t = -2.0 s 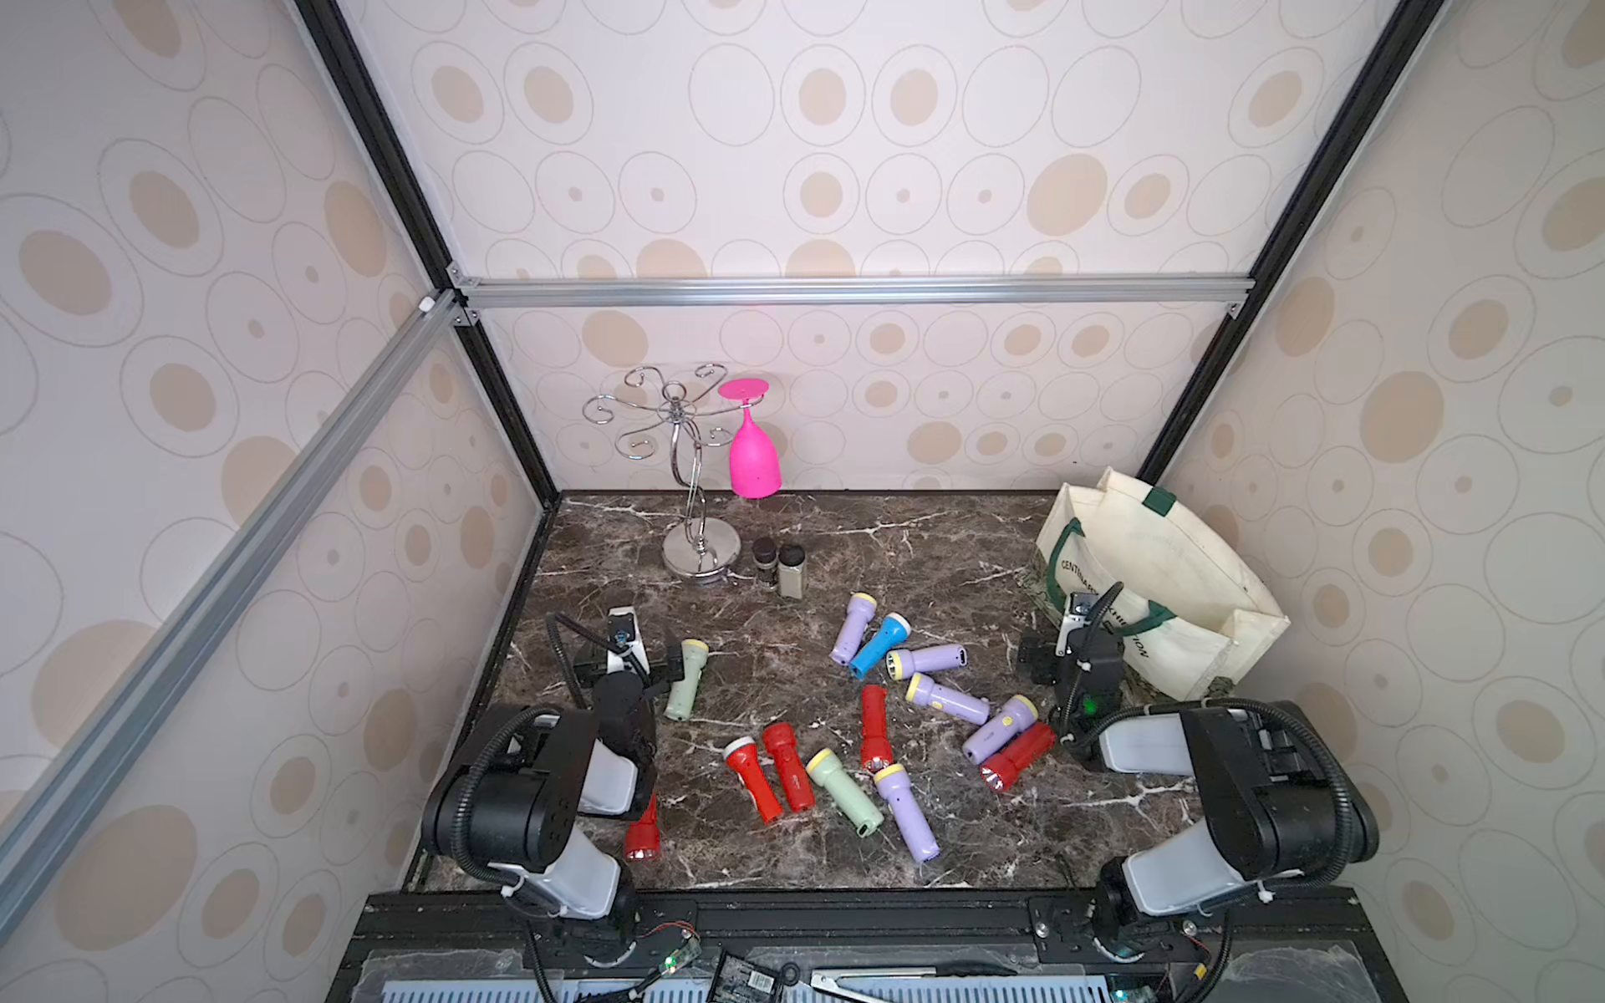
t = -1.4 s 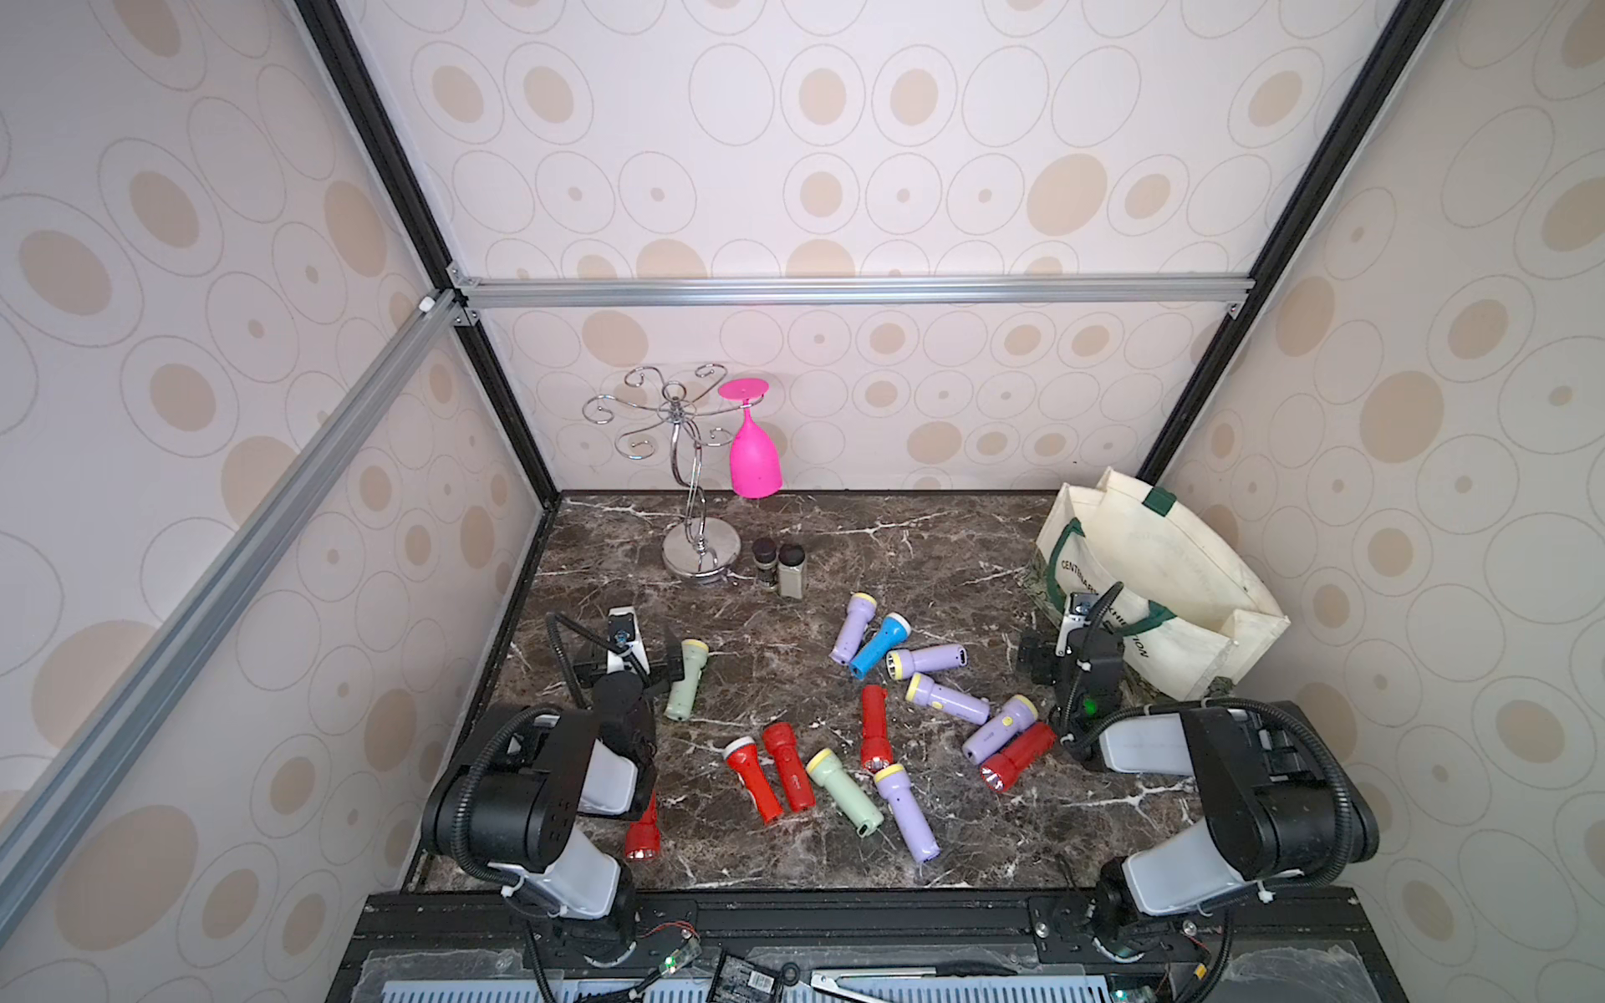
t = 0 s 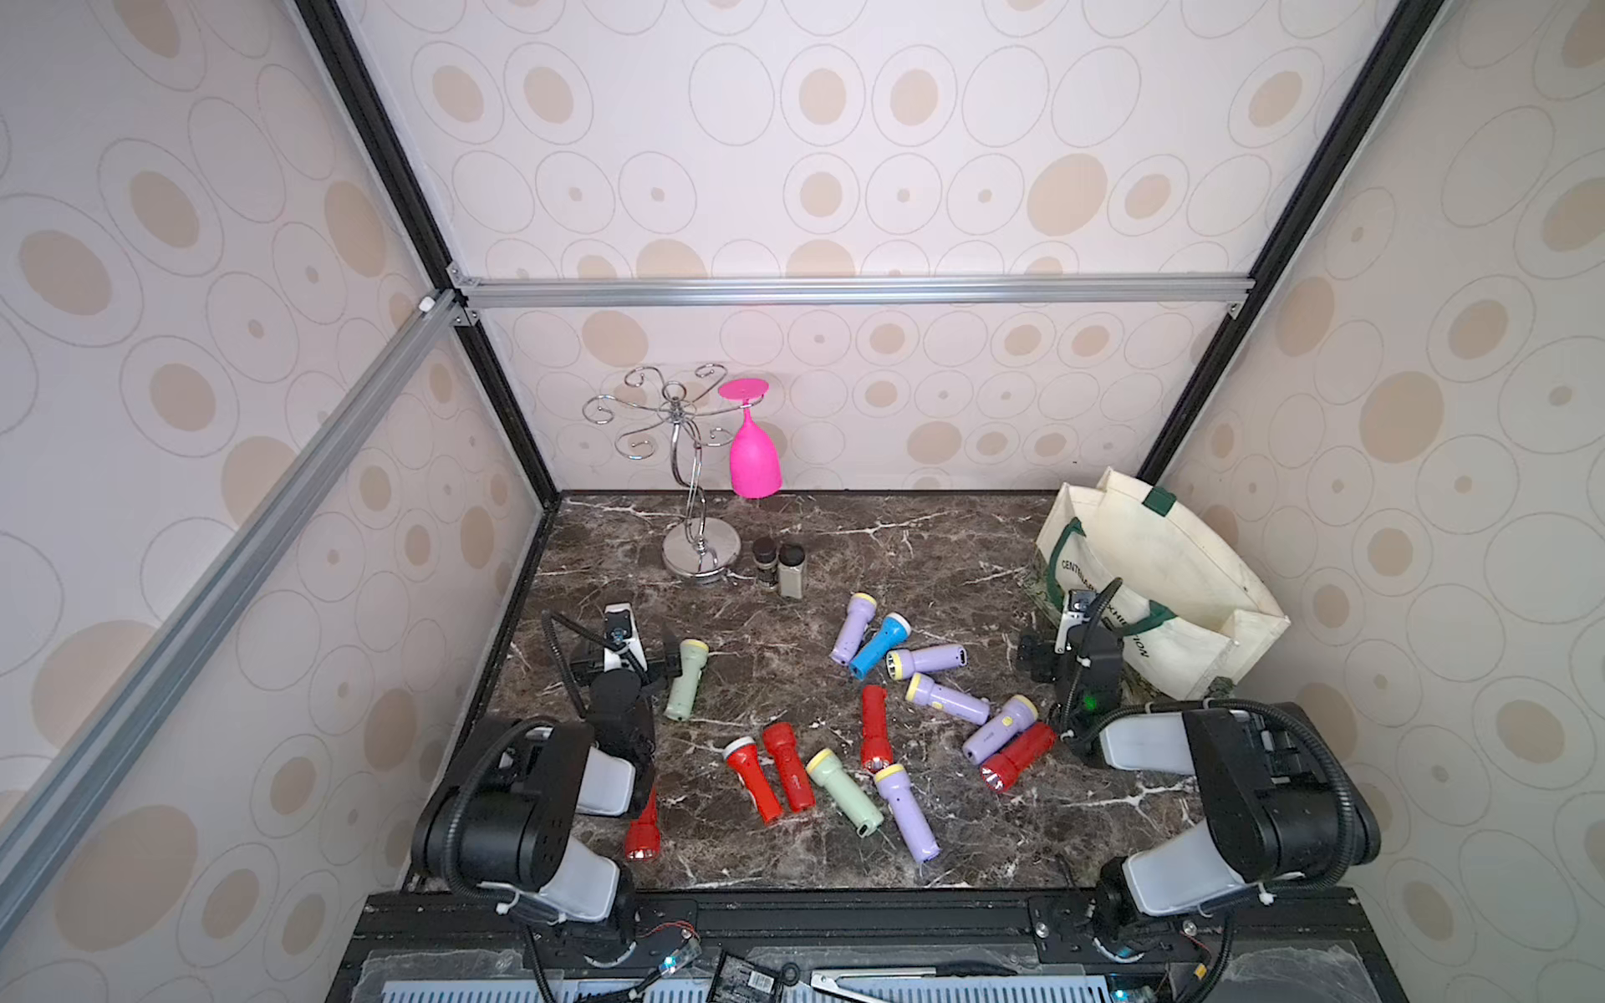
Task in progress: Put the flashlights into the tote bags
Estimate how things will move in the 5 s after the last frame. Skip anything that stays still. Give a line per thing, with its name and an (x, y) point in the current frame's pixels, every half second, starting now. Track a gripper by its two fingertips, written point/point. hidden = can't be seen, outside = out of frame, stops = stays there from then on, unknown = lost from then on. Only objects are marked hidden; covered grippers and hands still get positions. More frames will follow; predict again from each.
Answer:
red flashlight with white rim: (752, 780) (752, 780) (752, 780) (752, 780) (752, 780) hidden hidden hidden hidden (843, 662) (898, 639)
robot's left gripper: (598, 631)/(662, 620) (577, 608)/(641, 585) (654, 664)/(710, 640) (734, 723)/(790, 706) (749, 800)/(799, 778) (742, 810)/(778, 790) (747, 815)/(780, 796) (757, 804)/(780, 792) (762, 779)/(779, 772) (872, 663)/(889, 666) (915, 656)/(930, 659)
robot's right gripper: (1030, 628)/(1091, 633) (1028, 599)/(1091, 606) (949, 662)/(1010, 662) (902, 678)/(960, 670) (905, 719)/(959, 704) (907, 731)/(960, 712) (897, 721)/(950, 704) (894, 716)/(947, 702) (896, 710)/(946, 702) (870, 647)/(900, 648) (859, 627)/(880, 630)

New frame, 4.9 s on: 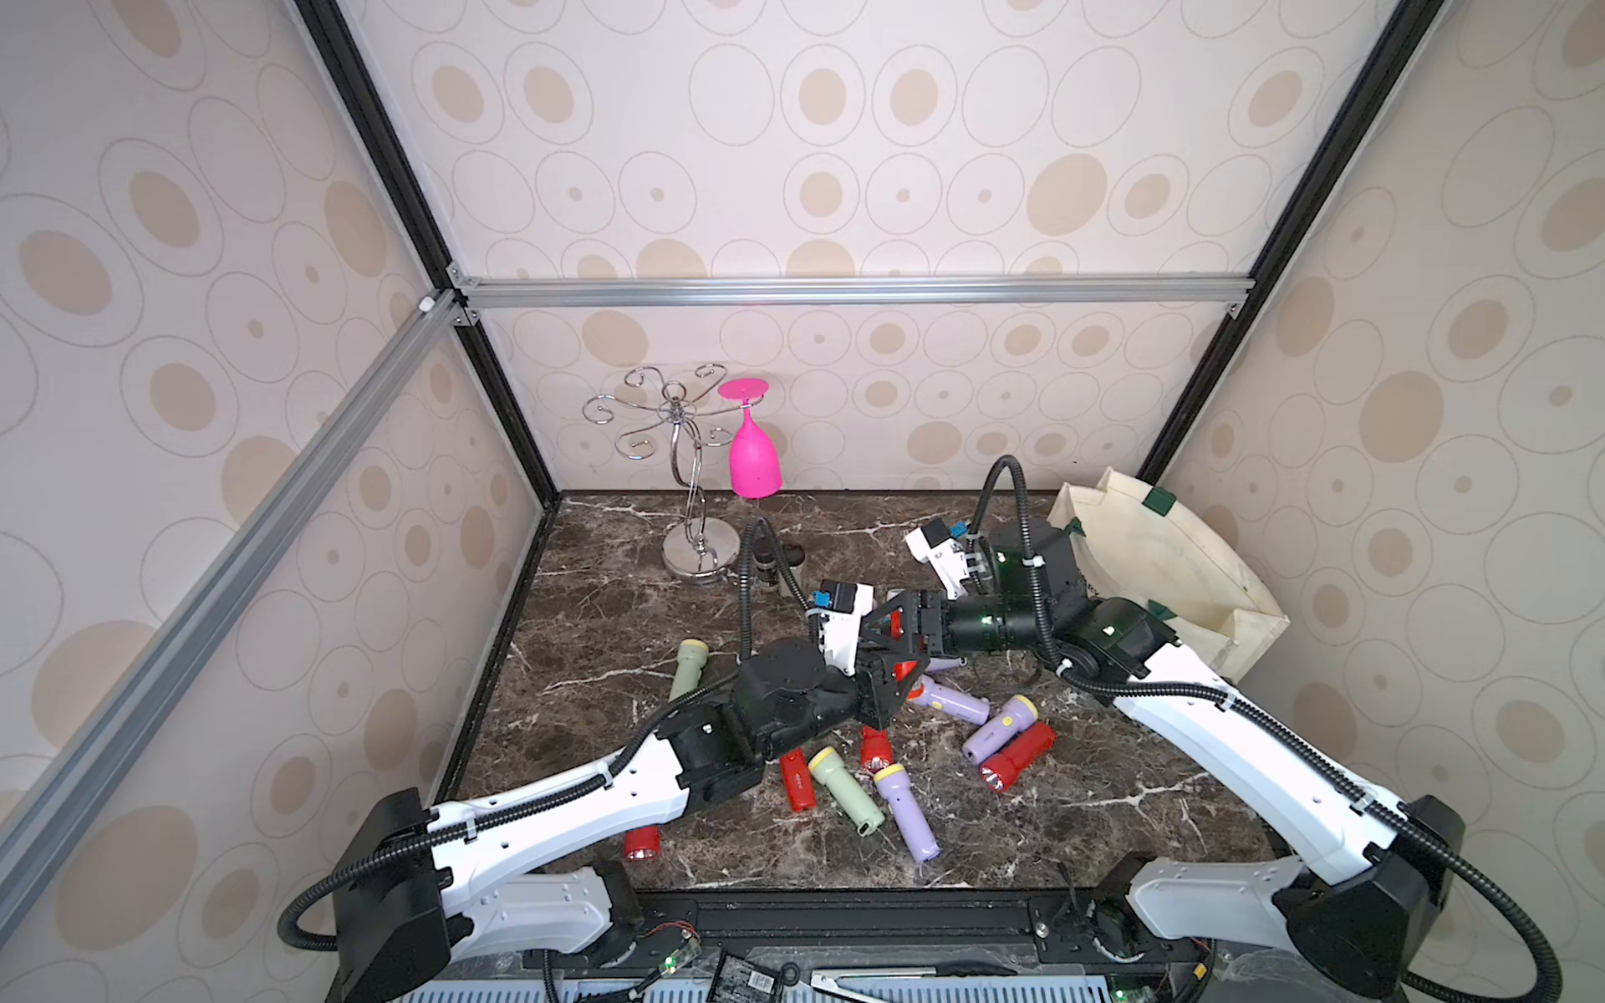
red flashlight with white rim: (898, 639) (898, 637) (898, 632) (915, 624) (1071, 536) (1141, 538) (1141, 549) hidden hidden hidden hidden
robot's left gripper: (915, 657)/(930, 661) (906, 652)/(922, 655) (905, 651)/(921, 654) (881, 649)/(939, 659) (842, 661)/(902, 664) (844, 663)/(905, 668) (831, 658)/(892, 663) (819, 672)/(880, 675) (807, 690)/(867, 688) (778, 738)/(831, 731) (770, 773)/(815, 764)
robot's right gripper: (857, 628)/(880, 632) (864, 625)/(890, 627) (878, 627)/(892, 628) (896, 618)/(912, 619) (1062, 516)/(1084, 523) (1128, 534)/(1152, 540) (1116, 552)/(1139, 557) (1094, 588)/(1116, 593) (1094, 569)/(1142, 581) (1063, 525)/(1131, 525) (931, 592)/(997, 577)

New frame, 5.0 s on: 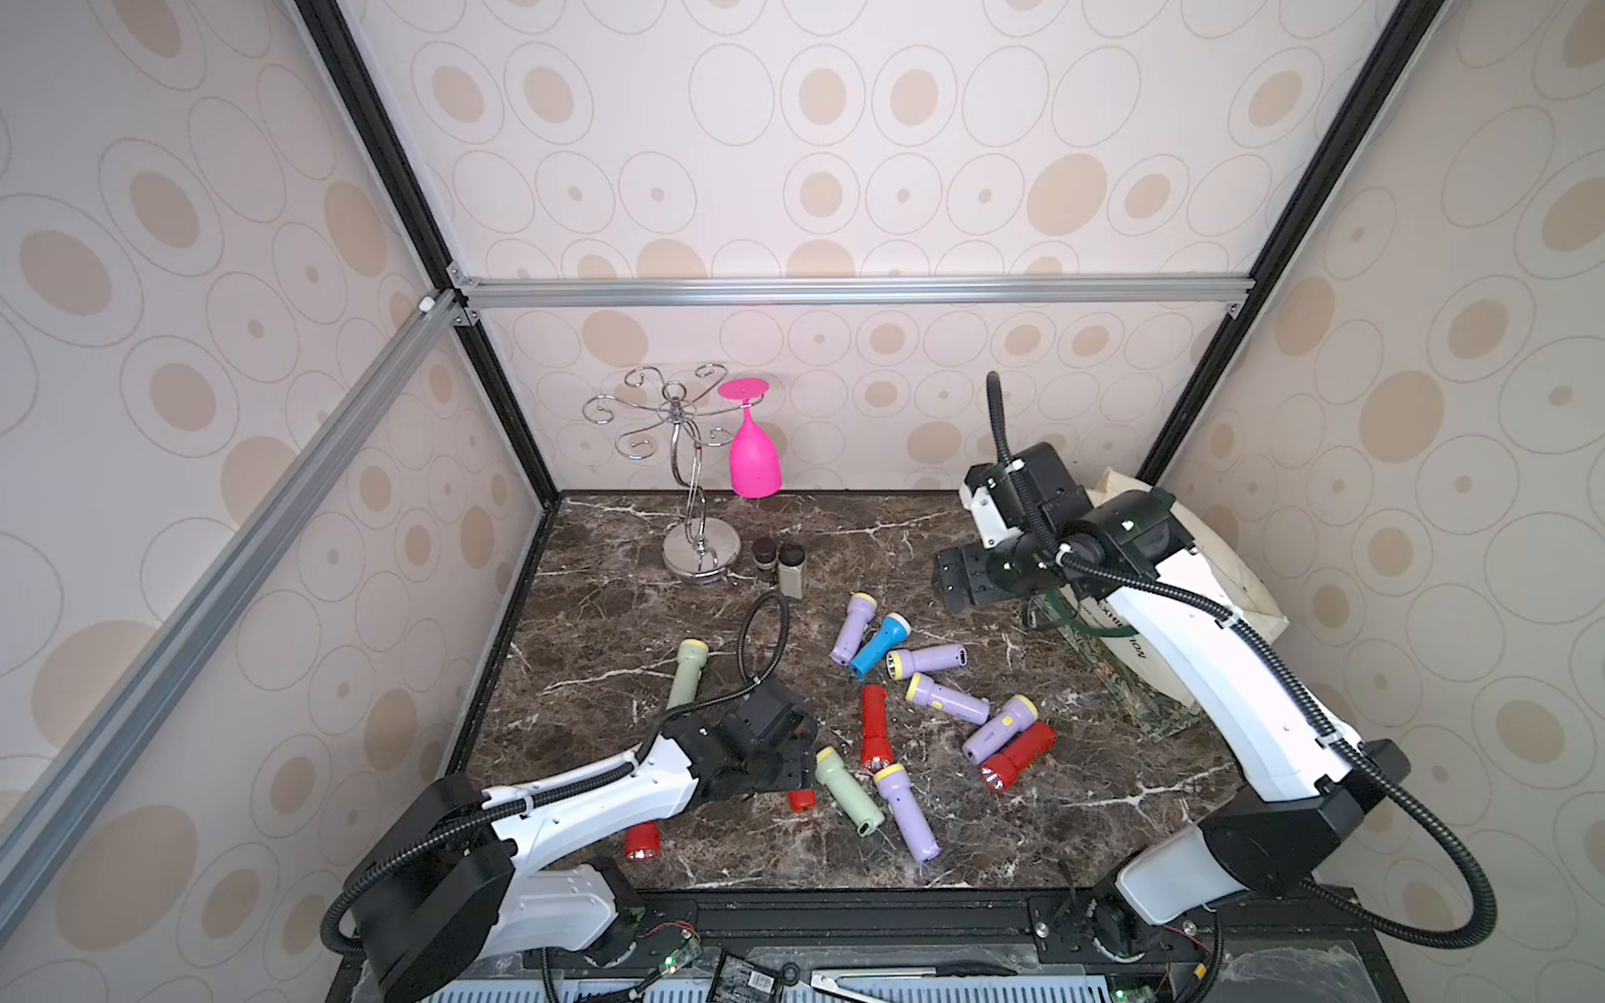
red flashlight: (790, 765) hidden hidden (810, 695) (845, 659) (878, 627) (882, 627) (904, 624) (998, 581) (1109, 533) (1141, 543)
robot's left gripper: (769, 771)/(815, 763) (780, 790)/(814, 785) (787, 787)/(809, 784) (799, 737)/(820, 734) (874, 653)/(893, 653) (887, 646)/(906, 647) (890, 647)/(908, 648) (878, 645)/(916, 648) (859, 656)/(914, 658) stops
robot's right gripper: (937, 585)/(1004, 571) (889, 643)/(951, 627) (890, 645)/(951, 631) (878, 643)/(932, 640) (846, 614)/(882, 615) (853, 604)/(872, 606) (852, 599)/(871, 600) (857, 598)/(876, 599) (973, 541)/(996, 544) (1094, 491)/(1124, 499) (1124, 515)/(1155, 519)

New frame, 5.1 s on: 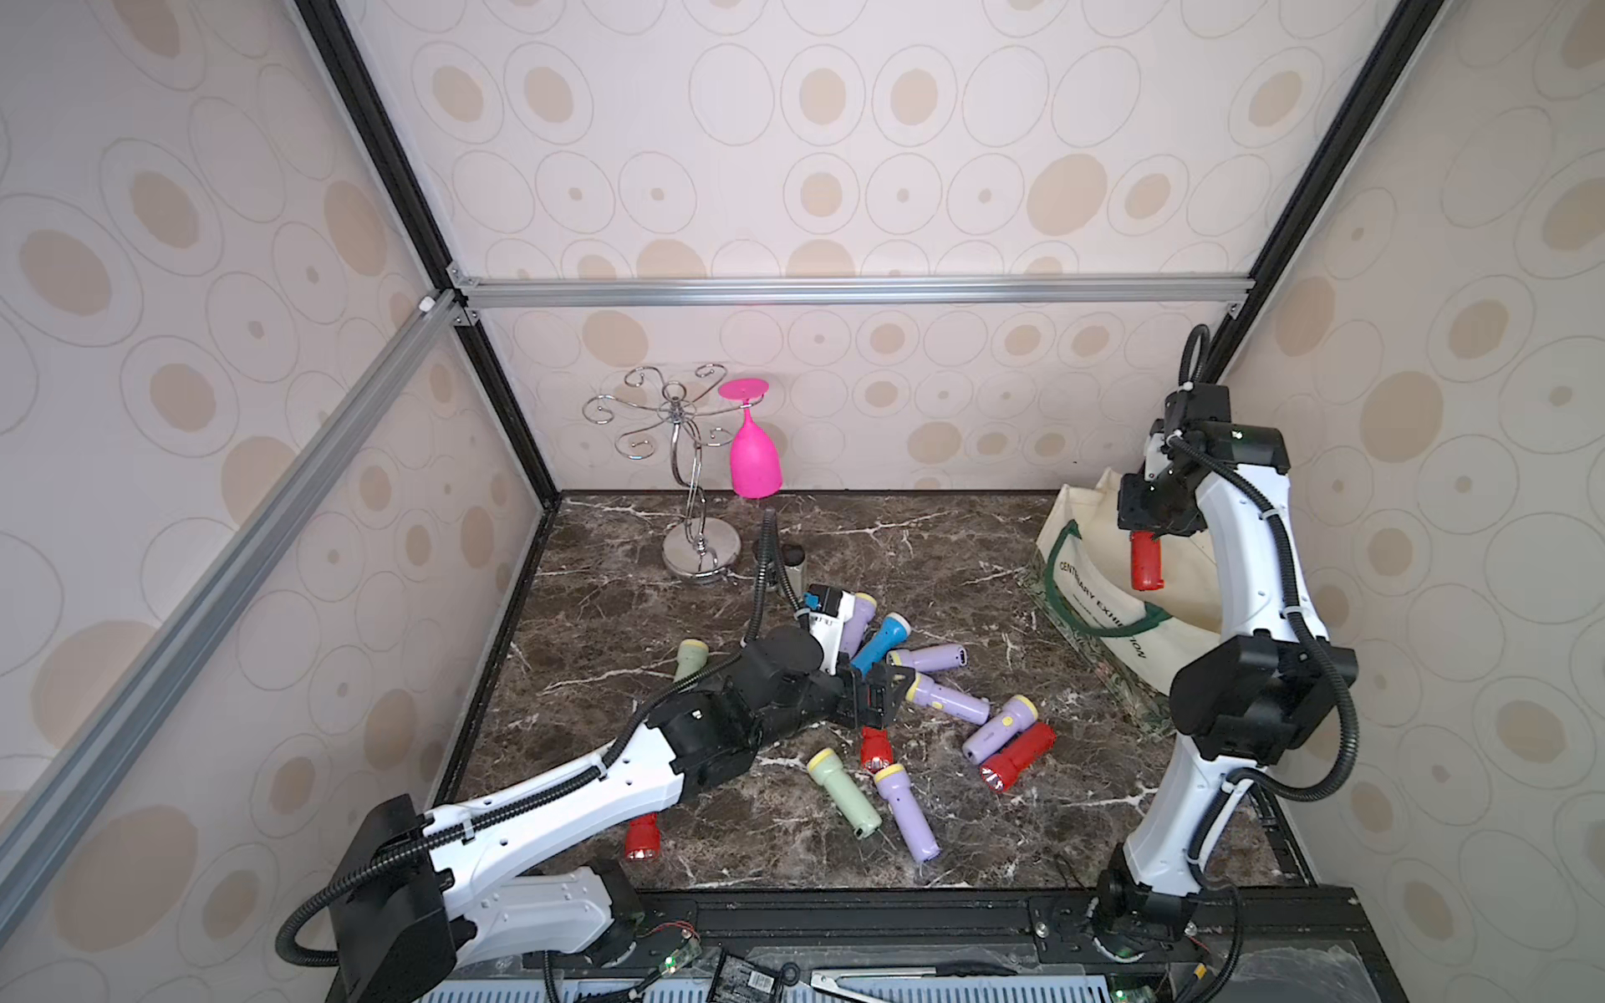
pale green flashlight: (687, 680) (687, 680) (687, 680) (687, 680) hidden (687, 680) (688, 680) (691, 681) (707, 669) (758, 647) (843, 642)
robot's left gripper: (855, 663)/(912, 673) (846, 669)/(904, 677) (822, 674)/(882, 674) (798, 681)/(858, 674) (728, 667)/(786, 655) (681, 675)/(735, 663) (679, 681)/(723, 673) (686, 696)/(713, 691) (700, 704)/(720, 699) (773, 658)/(788, 654) (853, 656)/(865, 655)
robot's right gripper: (1122, 522)/(1152, 526) (1106, 558)/(1135, 561) (1105, 564)/(1133, 568) (1100, 531)/(1157, 538) (1037, 514)/(1106, 512) (897, 584)/(959, 566) (878, 605)/(940, 586) (874, 596)/(935, 578) (873, 605)/(934, 593) (840, 607)/(888, 609) (818, 599)/(861, 606)

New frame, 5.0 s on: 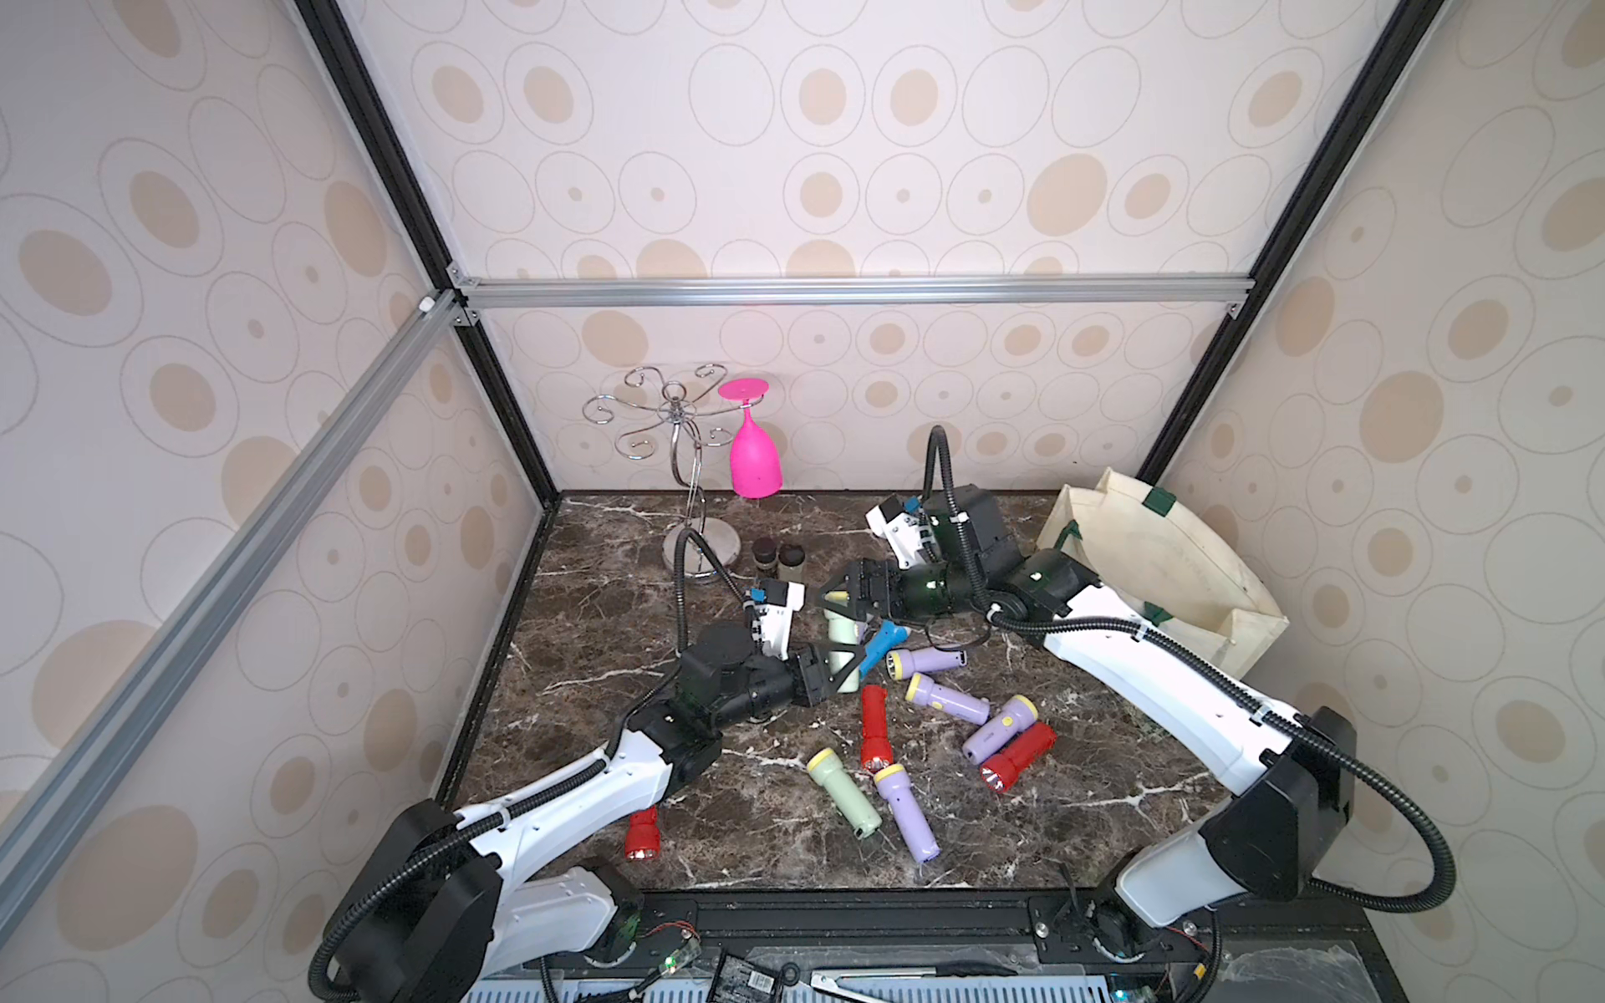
pale green flashlight: (843, 642) (855, 639) (858, 639) (947, 605) (1075, 544) (1156, 534) (1136, 557) (1131, 562) hidden hidden hidden
robot's left gripper: (853, 656)/(865, 655) (867, 655)/(879, 655) (869, 652)/(882, 652) (851, 648)/(893, 648) (838, 653)/(887, 652) (842, 654)/(891, 653) (847, 644)/(897, 643) (838, 639)/(889, 637) (825, 649)/(878, 645) (783, 686)/(841, 677) (682, 733)/(741, 706)
robot's right gripper: (818, 599)/(861, 606) (828, 605)/(852, 611) (834, 606)/(854, 609) (930, 560)/(952, 564) (1056, 502)/(1084, 505) (1135, 503)/(1166, 510) (1117, 535)/(1146, 541) (1113, 540)/(1141, 546) (1106, 534)/(1150, 543) (1077, 502)/(1134, 507) (972, 549)/(1029, 541)

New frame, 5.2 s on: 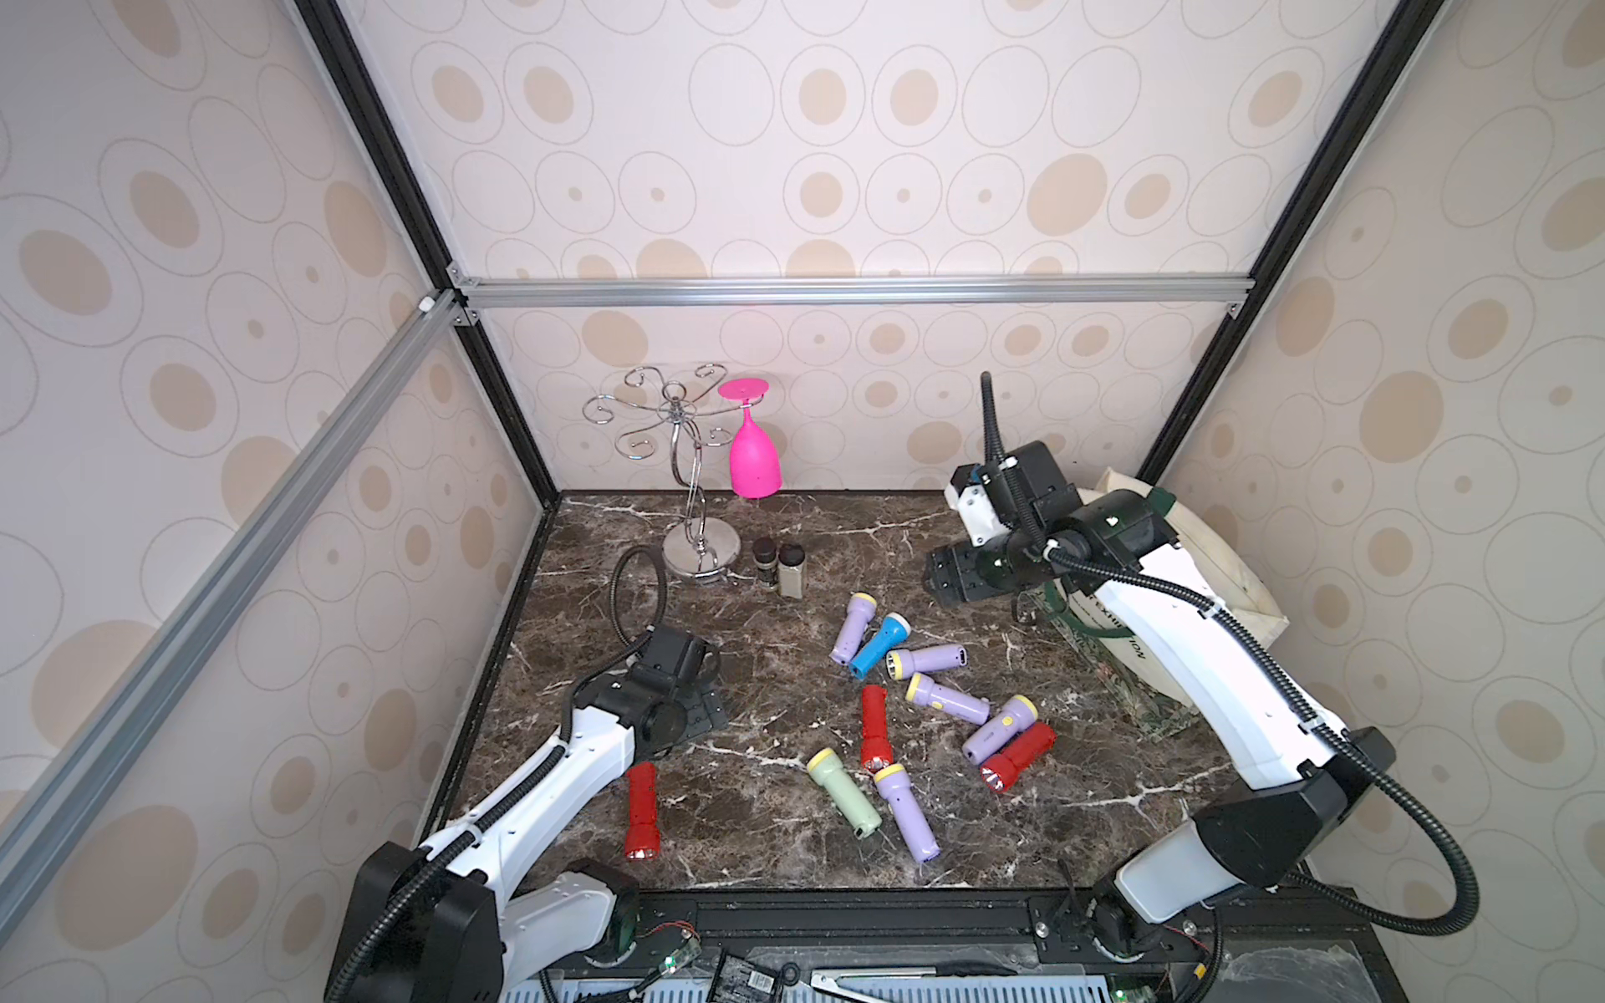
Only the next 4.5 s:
red flashlight: (642, 810) (644, 810) (655, 809) (673, 805) (710, 794) (760, 771) (786, 745) (798, 725) (816, 692) (830, 663)
robot's left gripper: (652, 740)/(711, 708) (632, 769)/(689, 737) (632, 798)/(681, 764) (654, 784)/(673, 770) (692, 767)/(711, 754) (746, 744)/(764, 734) (778, 711)/(795, 701) (788, 689)/(804, 679) (811, 645)/(825, 635) (824, 628)/(836, 618)
robot's right gripper: (927, 583)/(982, 570) (880, 606)/(932, 589) (870, 599)/(921, 583) (871, 600)/(921, 584) (883, 605)/(934, 588) (886, 628)/(936, 613) (867, 669)/(907, 660) (853, 693)/(882, 684) (837, 684)/(865, 677) (813, 696)/(842, 688)

